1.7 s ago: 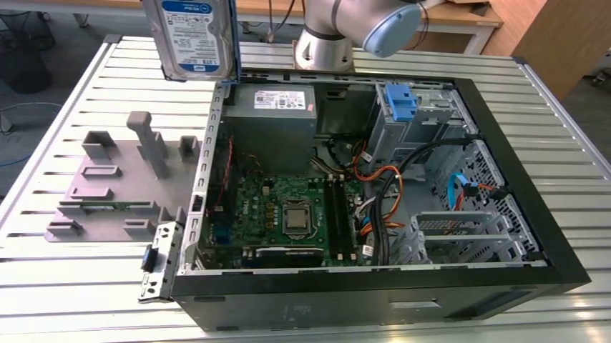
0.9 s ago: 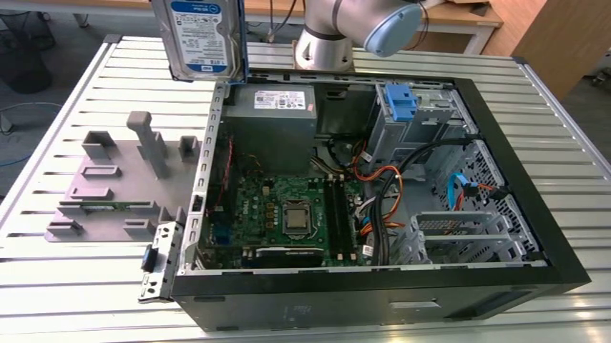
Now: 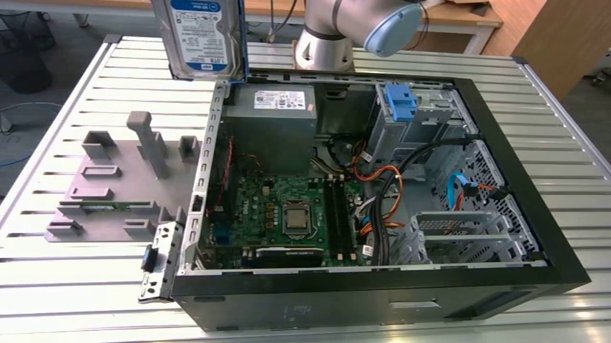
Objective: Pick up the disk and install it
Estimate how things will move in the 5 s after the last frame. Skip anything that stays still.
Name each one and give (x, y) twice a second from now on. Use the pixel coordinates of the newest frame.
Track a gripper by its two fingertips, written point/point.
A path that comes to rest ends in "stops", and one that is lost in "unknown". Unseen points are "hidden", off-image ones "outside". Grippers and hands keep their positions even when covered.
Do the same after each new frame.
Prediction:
hard disk in blue caddy: (200, 25) (203, 25) (207, 25) (212, 25) (220, 26) (228, 26) (238, 26) (247, 27) (258, 27) (267, 28) (276, 29)

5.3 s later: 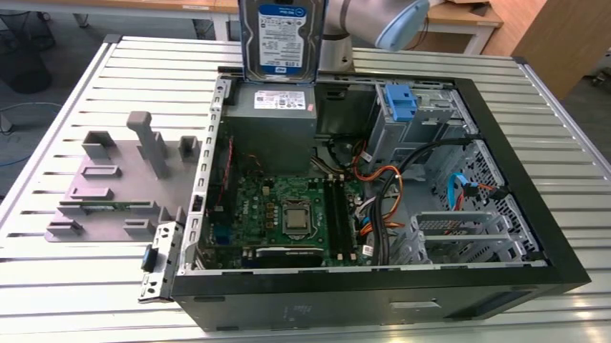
hard disk in blue caddy: (282, 30) (289, 30) (296, 30) (298, 30) (300, 31) (300, 32) (300, 33) (300, 34) (301, 37) stops
black gripper: (284, 3)/(284, 0) (292, 3)/(292, 0) (299, 4)/(299, 0) (301, 5)/(301, 0) (303, 6)/(302, 0) (303, 6)/(302, 0) (303, 7)/(302, 0) (304, 9)/(303, 0) (304, 11)/(303, 1) stops

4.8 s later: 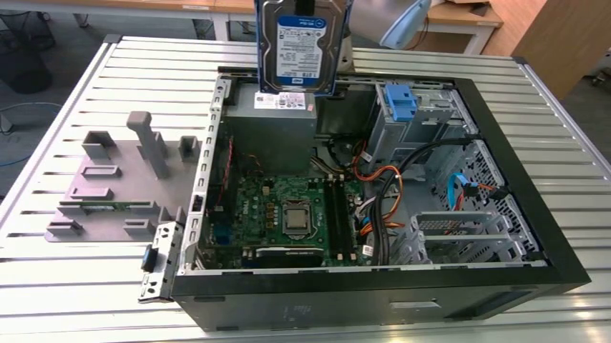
hard disk in blue caddy: (302, 40) (302, 42) (302, 43) (302, 46) (304, 49) (305, 51) (305, 54) (306, 58) (306, 61) stops
black gripper: (305, 14)/(304, 3) (305, 16)/(304, 5) (306, 19)/(305, 7) (306, 21)/(305, 9) (307, 23)/(306, 12) (309, 26)/(308, 15) (309, 30)/(308, 18) (309, 33)/(308, 21) (310, 37)/(309, 25) stops

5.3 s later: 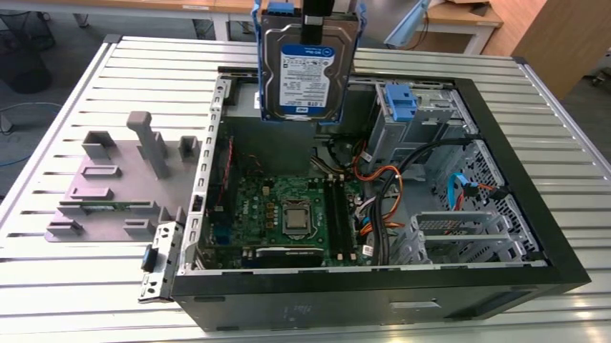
hard disk in blue caddy: (307, 67) (308, 69) (309, 70) (309, 72) (310, 74) (311, 76) (311, 78) (311, 80) (312, 82) stops
black gripper: (311, 43)/(310, 30) (312, 45)/(311, 32) (313, 47)/(312, 35) (313, 49)/(312, 36) (314, 51)/(313, 38) (315, 53)/(314, 40) (315, 55)/(314, 41) (316, 57)/(315, 44) (317, 59)/(316, 46) stops

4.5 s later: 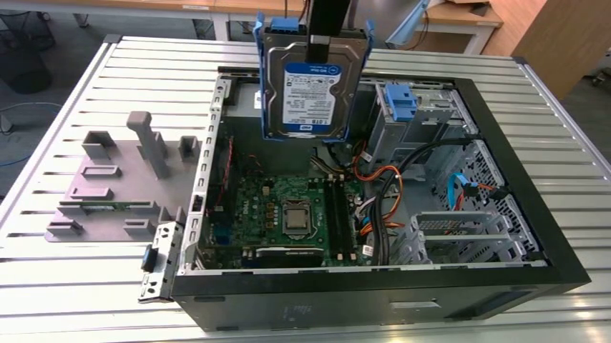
hard disk in blue caddy: (312, 84) (313, 86) (314, 88) (314, 91) (315, 93) (316, 96) (317, 99) (318, 101) (319, 104) (320, 107) (321, 111)
black gripper: (318, 61)/(317, 48) (319, 64)/(317, 50) (319, 66)/(318, 52) (320, 69)/(318, 55) (321, 72)/(319, 58) (322, 75)/(320, 60) (323, 78)/(321, 63) (324, 81)/(322, 66) (325, 84)/(323, 69) (326, 87)/(324, 72) (327, 91)/(325, 75)

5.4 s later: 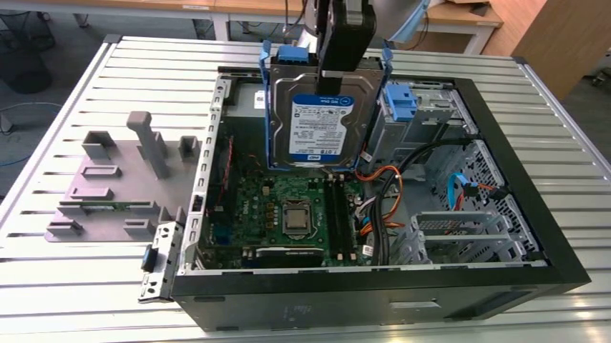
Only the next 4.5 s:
hard disk in blue caddy: (322, 113) (323, 116) (324, 120) (325, 123) (327, 127) (328, 130) (329, 134) (330, 138) (332, 142) (333, 146)
black gripper: (328, 93)/(327, 78) (330, 97)/(328, 82) (331, 101)/(329, 85) (332, 105)/(330, 88) (333, 109)/(331, 92) (334, 113)/(332, 97) (336, 117)/(334, 101) (337, 121)/(335, 105) (339, 125)/(337, 109) (341, 130)/(338, 112)

